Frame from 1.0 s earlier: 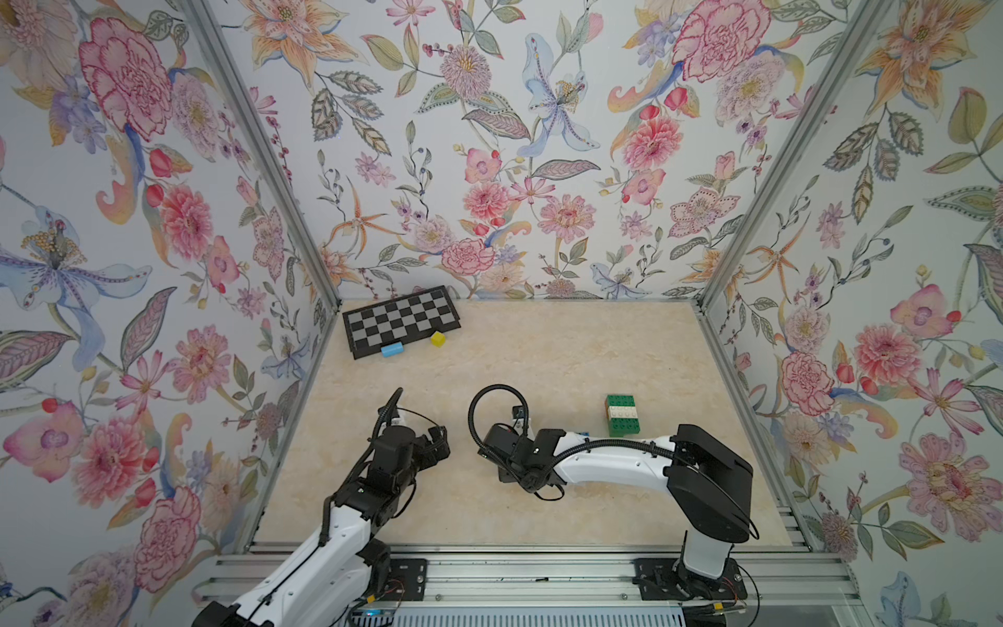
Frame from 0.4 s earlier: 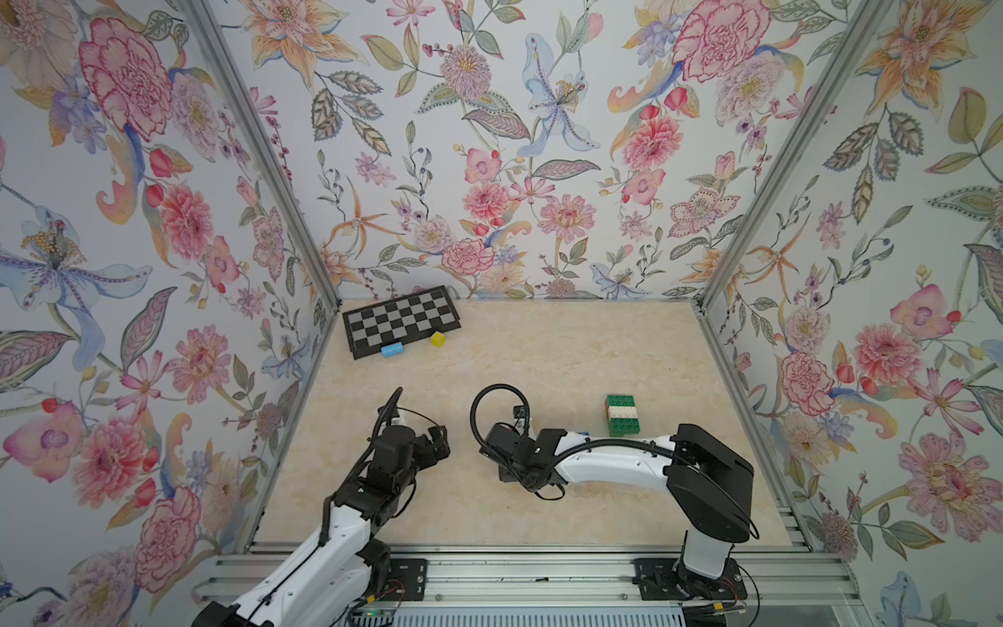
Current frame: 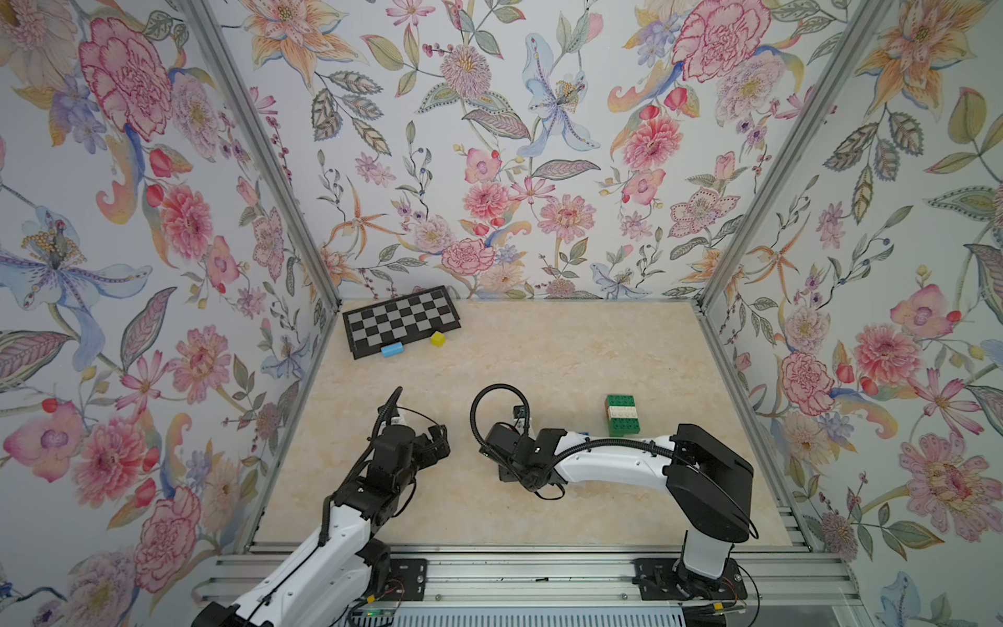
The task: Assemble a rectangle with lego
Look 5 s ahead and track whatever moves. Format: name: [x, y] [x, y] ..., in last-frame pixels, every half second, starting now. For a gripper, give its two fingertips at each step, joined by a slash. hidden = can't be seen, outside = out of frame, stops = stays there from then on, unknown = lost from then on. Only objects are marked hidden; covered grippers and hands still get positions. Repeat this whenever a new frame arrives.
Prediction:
robot's left gripper: [410, 442]/[445, 428] [410, 441]/[445, 427] [410, 440]/[445, 426] [401, 425]/[438, 411] [380, 397]/[421, 382] [351, 384]/[396, 371] [341, 388]/[384, 377] [352, 389]/[394, 382] [352, 382]/[394, 378] stops
robot's right gripper: [507, 464]/[533, 462] [505, 463]/[531, 461] [497, 471]/[536, 467] [524, 440]/[564, 441] [634, 393]/[676, 409] [679, 400]/[723, 417] [676, 401]/[718, 416] [665, 402]/[706, 412] [645, 396]/[686, 398] [636, 395]/[675, 394] [635, 391]/[674, 389]

